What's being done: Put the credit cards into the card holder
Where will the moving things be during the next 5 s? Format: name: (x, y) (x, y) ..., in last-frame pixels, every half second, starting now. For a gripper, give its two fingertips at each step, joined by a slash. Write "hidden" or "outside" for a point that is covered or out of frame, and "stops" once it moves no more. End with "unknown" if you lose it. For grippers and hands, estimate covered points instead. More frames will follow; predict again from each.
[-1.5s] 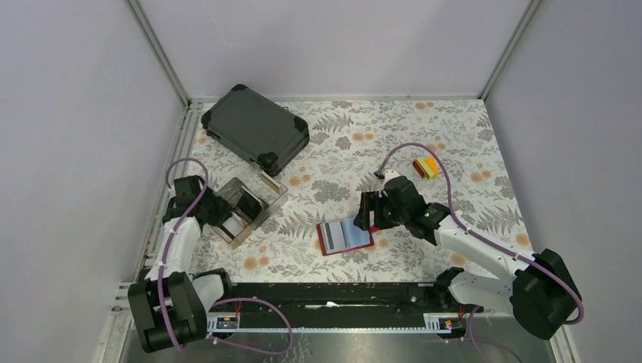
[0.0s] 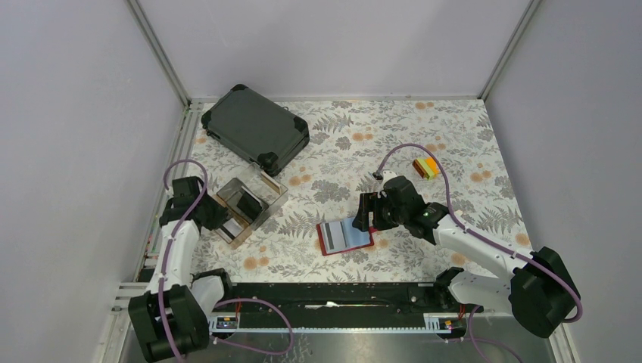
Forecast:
white credit card with black stripe: (231, 227) (231, 227) (231, 227) (231, 227) (231, 227) (231, 227) (231, 227) (235, 215) (239, 205) stops
robot's left gripper: (229, 217)/(230, 215) (231, 217)/(233, 214) (229, 218)/(235, 211) (231, 219)/(238, 210) (233, 216)/(240, 207) (231, 213)/(237, 205) (232, 213)/(234, 209) (228, 213)/(230, 211) (219, 199)/(220, 198) (228, 206)/(233, 201) (230, 215)/(236, 207)

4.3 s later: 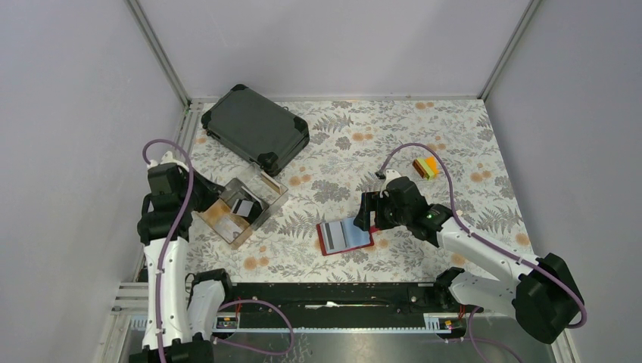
white credit card with black stripe: (243, 208) (243, 208) (243, 208) (243, 208) (240, 198) (236, 182) (289, 180) (320, 186) (332, 188) (333, 206) (334, 217)
robot's left gripper: (223, 189)/(224, 188) (230, 217)/(237, 209) (230, 214)/(235, 206) (231, 210)/(235, 204) (234, 207)/(235, 207) (226, 187)/(226, 186) (279, 180)/(279, 179) (314, 187)/(314, 187) (320, 196)/(326, 194) (331, 209)/(333, 209) (331, 213)/(332, 213)
robot's right gripper: (355, 222)/(374, 219) (355, 223)/(374, 219) (354, 223)/(373, 220) (354, 223)/(373, 220) (354, 223)/(373, 220) (355, 218)/(374, 215) (337, 200)/(348, 200) (330, 188)/(335, 189) (335, 185)/(335, 185) (337, 207)/(337, 207) (337, 211)/(344, 209)

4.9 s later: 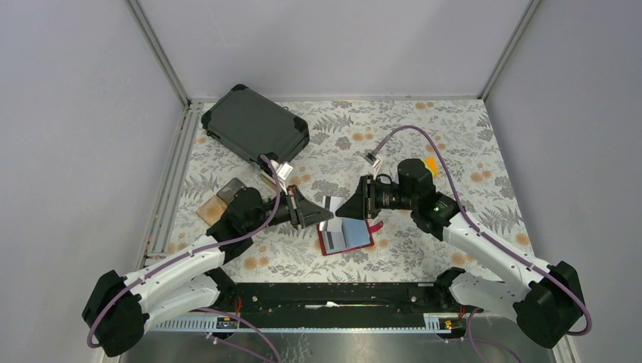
white credit card with black stripe: (334, 214) (334, 231) (338, 239) (339, 238) stops
robot's left gripper: (333, 213)/(333, 213) (331, 225)/(332, 224) (339, 237)/(340, 237) (339, 240)/(340, 240) (341, 237)/(342, 237) (340, 235)/(340, 235) stops
robot's right gripper: (336, 213)/(338, 211) (359, 211)/(378, 212) (374, 225)/(391, 228) (367, 232)/(379, 235) (367, 232)/(375, 234) stops

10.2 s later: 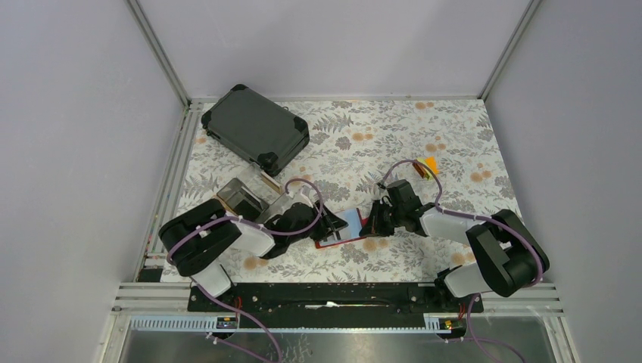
white credit card with black stripe: (339, 227) (338, 227) (340, 227) (344, 227) (344, 227) (346, 226) (351, 225) (352, 225) (350, 225) (349, 224) (346, 222)
robot's left gripper: (338, 228)/(346, 223) (329, 227)/(342, 220) (333, 227)/(344, 222) (336, 227)/(347, 223) (334, 227)/(345, 223) (338, 225)/(349, 221) (344, 225)/(354, 221) (337, 223)/(353, 218) (303, 236)/(323, 228) (313, 238)/(329, 230) (314, 236)/(327, 230)

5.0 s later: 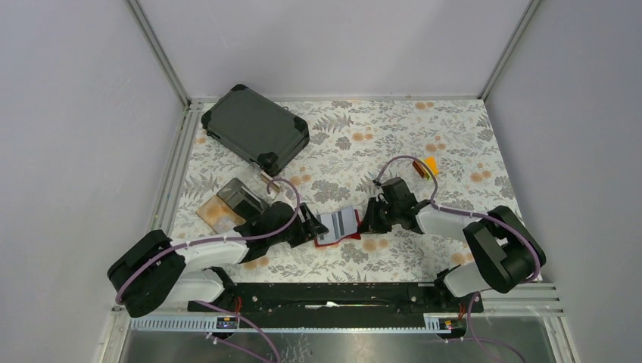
red card holder: (336, 228) (336, 225) (341, 222) (345, 222) (344, 223) (342, 223) (340, 223) (340, 223) (341, 221) (339, 213) (336, 205)
robot's left gripper: (314, 236)/(328, 230) (317, 226)/(330, 221) (332, 222)/(344, 218) (340, 225)/(353, 221) (342, 224)/(354, 220) (342, 225)/(354, 221) (324, 221)/(334, 218) (326, 226)/(336, 222) (335, 224)/(336, 224) (333, 210)/(334, 210) (327, 213)/(328, 213)
robot's right gripper: (358, 231)/(359, 231) (354, 232)/(355, 232) (355, 232)/(359, 233) (359, 225)/(373, 227) (352, 229)/(362, 231) (353, 232)/(353, 232) (351, 231)/(351, 231) (351, 231)/(351, 231) (353, 231)/(353, 231) (356, 205)/(375, 206) (349, 209)/(361, 202)

